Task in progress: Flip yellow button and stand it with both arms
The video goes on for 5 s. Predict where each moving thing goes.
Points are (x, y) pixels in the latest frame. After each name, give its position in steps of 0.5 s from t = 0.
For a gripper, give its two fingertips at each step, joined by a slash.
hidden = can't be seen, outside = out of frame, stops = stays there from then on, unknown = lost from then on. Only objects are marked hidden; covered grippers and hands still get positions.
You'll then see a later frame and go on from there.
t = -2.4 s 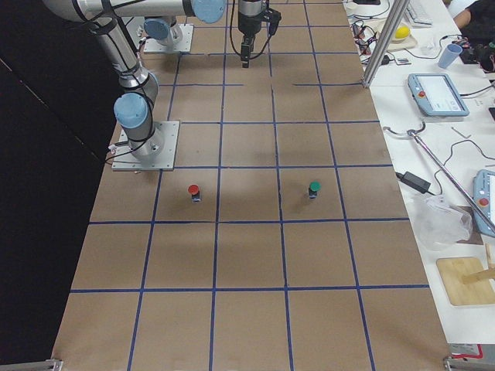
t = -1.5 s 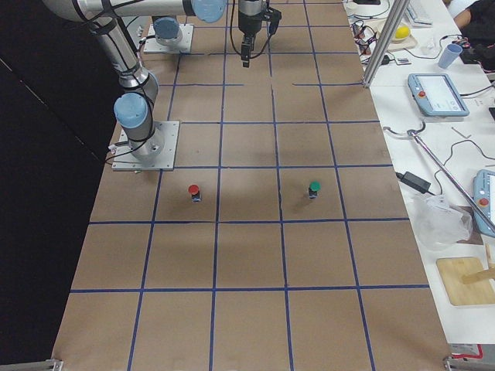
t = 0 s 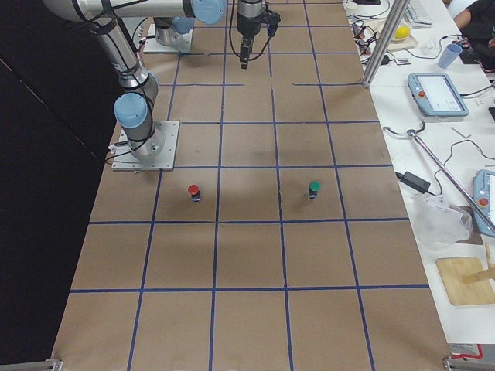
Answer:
robot's left gripper: outside/(243, 4) (253, 1)/(245, 5) (254, 2)/(247, 6) (253, 4)/(249, 6) outside/(255, 1) outside outside outside outside stops
robot's right gripper: (249, 53)/(245, 68) (249, 54)/(244, 69) (249, 54)/(245, 69) (250, 54)/(246, 69) (250, 54)/(245, 69) (254, 52)/(247, 67) (270, 30)/(253, 44) (275, 11)/(253, 21) outside/(260, 3) outside outside

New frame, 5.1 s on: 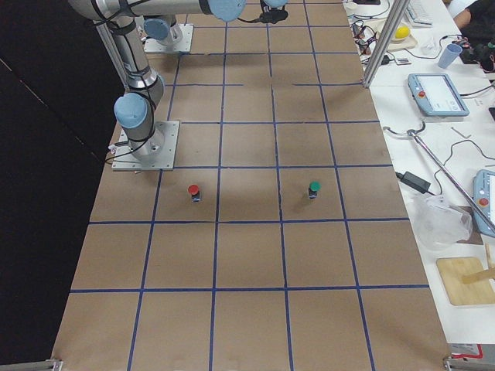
yellow push button: hidden hidden hidden hidden hidden hidden (257, 58) (261, 97) (263, 129) (263, 150) (263, 164)
robot's left gripper: outside outside outside outside outside outside (282, 6)/outside (278, 3)/(279, 6) outside outside outside
robot's right gripper: outside outside outside outside outside (268, 13)/(258, 18) (262, 54)/(256, 63) (266, 91)/(267, 101) (268, 122)/(272, 131) (269, 155)/(271, 163) (268, 175)/(269, 183)

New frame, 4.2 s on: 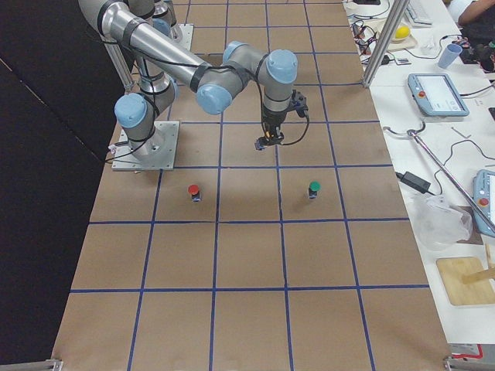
yellow push button: (264, 141) (263, 156) (262, 170) (261, 184) (259, 187) (257, 188) stops
robot's right gripper: (268, 135)/(271, 144) (269, 167)/(271, 175) (266, 178)/(267, 186) (263, 182)/(263, 191) (262, 184)/(262, 192) (261, 185)/(260, 194) (259, 178)/(259, 196) (258, 162)/(256, 183) (265, 124)/(262, 145) (261, 68)/(258, 84) (250, 55)/(248, 70)

